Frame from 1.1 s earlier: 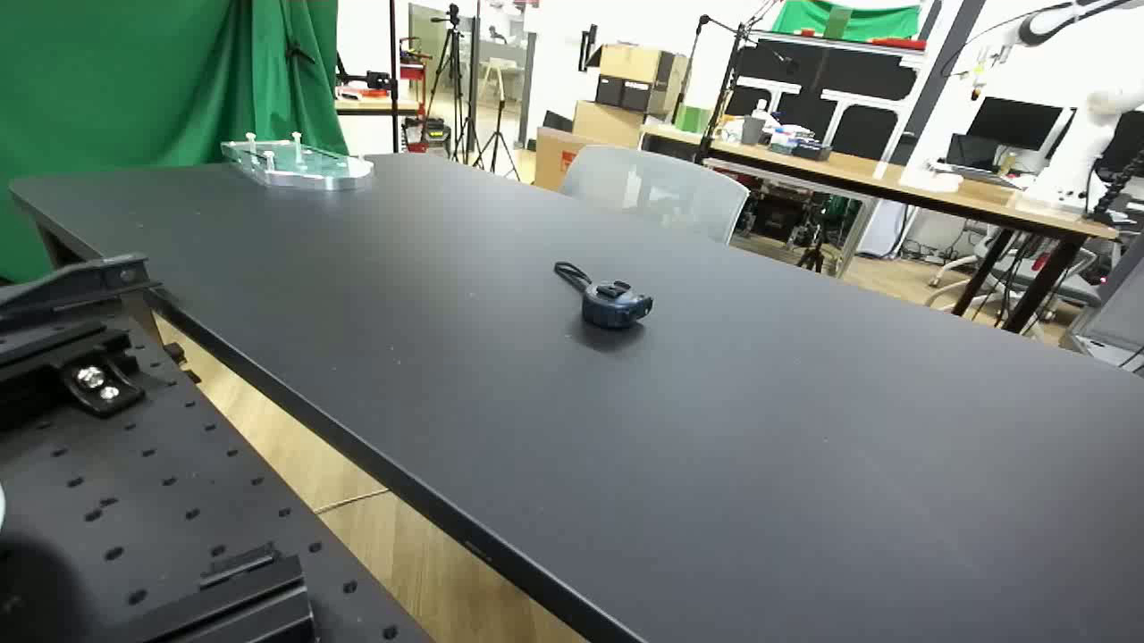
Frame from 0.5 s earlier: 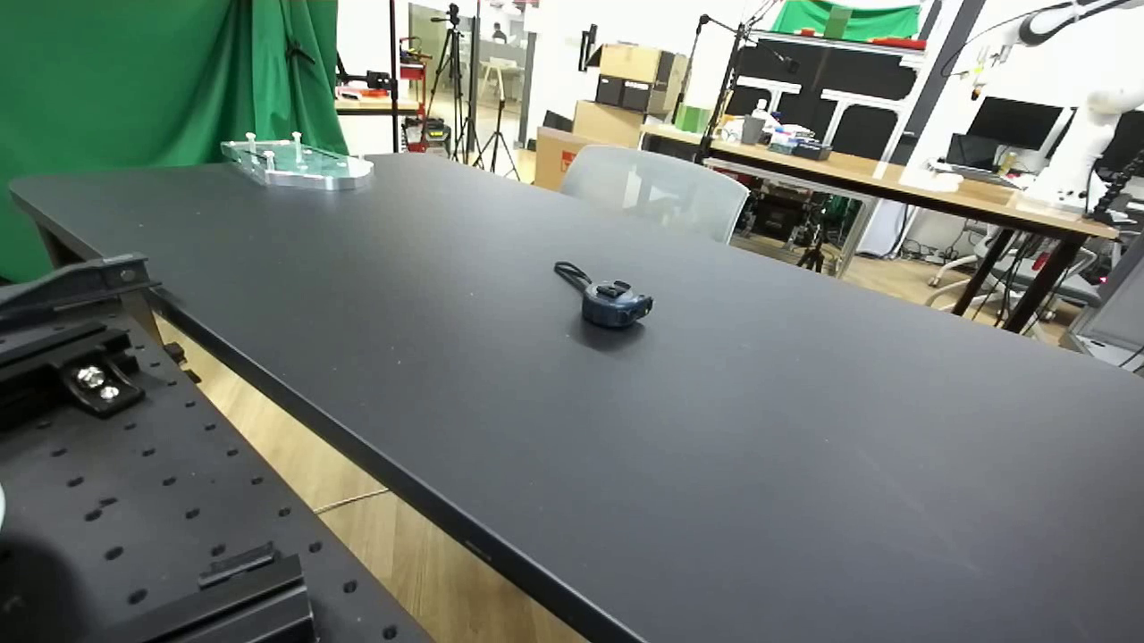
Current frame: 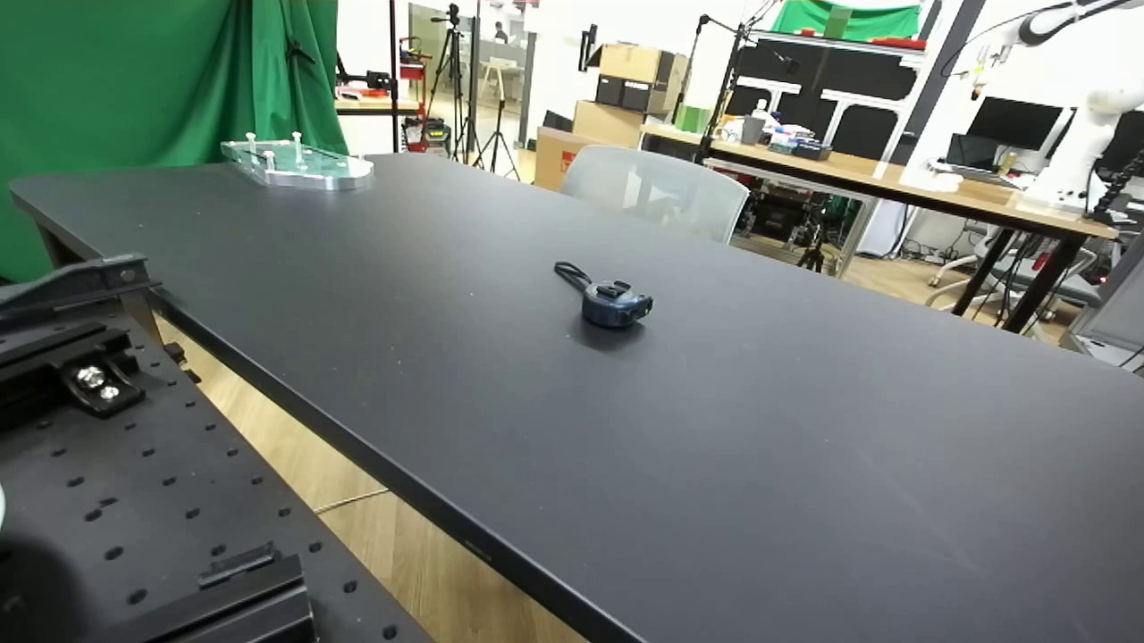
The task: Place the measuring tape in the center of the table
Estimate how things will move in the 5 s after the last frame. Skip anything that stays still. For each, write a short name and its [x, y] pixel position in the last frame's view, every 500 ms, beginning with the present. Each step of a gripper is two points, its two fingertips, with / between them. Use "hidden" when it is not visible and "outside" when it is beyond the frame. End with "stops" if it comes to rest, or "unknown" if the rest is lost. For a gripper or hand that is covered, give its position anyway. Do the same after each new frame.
gripper: outside outside [654, 54]/[550, 47] [667, 77]/[567, 69] [691, 169]/[601, 159] [691, 253]/[606, 241] [670, 290]/[588, 279] [658, 301]/[577, 291] [658, 298]/[579, 292] [653, 307]/[583, 303] [646, 306]/[581, 302]

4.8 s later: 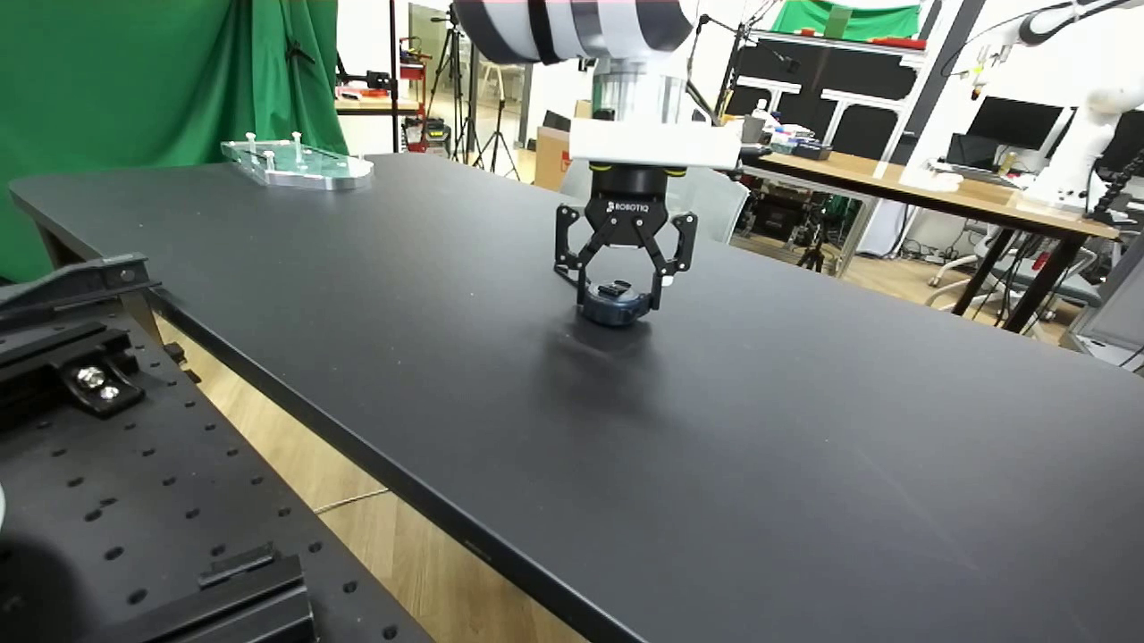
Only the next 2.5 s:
dark blue measuring tape: [613, 304] [596, 282] [557, 265] [516, 249] [509, 257] [506, 263]
gripper: [649, 308]/[584, 304] [633, 288]/[570, 285] [587, 239]/[526, 236] [549, 252]/[487, 248] [541, 264]/[480, 260] [546, 264]/[475, 259]

